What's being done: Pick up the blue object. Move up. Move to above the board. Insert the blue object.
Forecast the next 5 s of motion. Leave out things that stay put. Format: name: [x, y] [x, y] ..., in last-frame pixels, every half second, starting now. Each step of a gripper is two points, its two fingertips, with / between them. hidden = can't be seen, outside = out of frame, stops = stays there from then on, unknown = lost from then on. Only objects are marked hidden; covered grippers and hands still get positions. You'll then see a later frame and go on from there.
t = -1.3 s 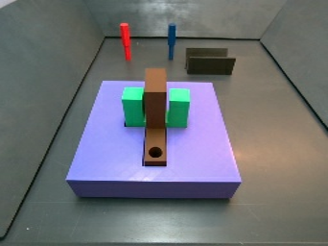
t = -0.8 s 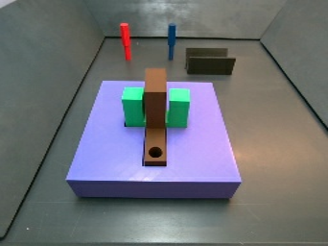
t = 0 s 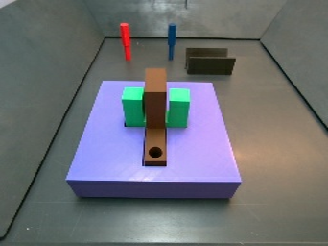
blue peg: [172, 41] [172, 41] [172, 41] [172, 41] [173, 42] [173, 43] [174, 43] [175, 21] hidden hidden hidden
gripper: [186, 7]/[154, 6] [191, 25]/[161, 24] [189, 35]/[160, 34] [187, 39]/[158, 37] [180, 38]/[167, 37] [179, 41]/[166, 40] [179, 39]/[166, 38] [181, 22]/[167, 21] outside outside outside

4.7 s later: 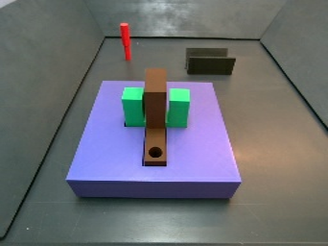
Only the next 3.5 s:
blue peg: hidden hidden hidden [150, 13] [158, 62] [159, 96] [157, 119] [156, 129]
gripper: outside outside outside outside [178, 65]/[141, 63] [175, 98]/[142, 96] [171, 119]/[141, 117] [170, 133]/[141, 131]

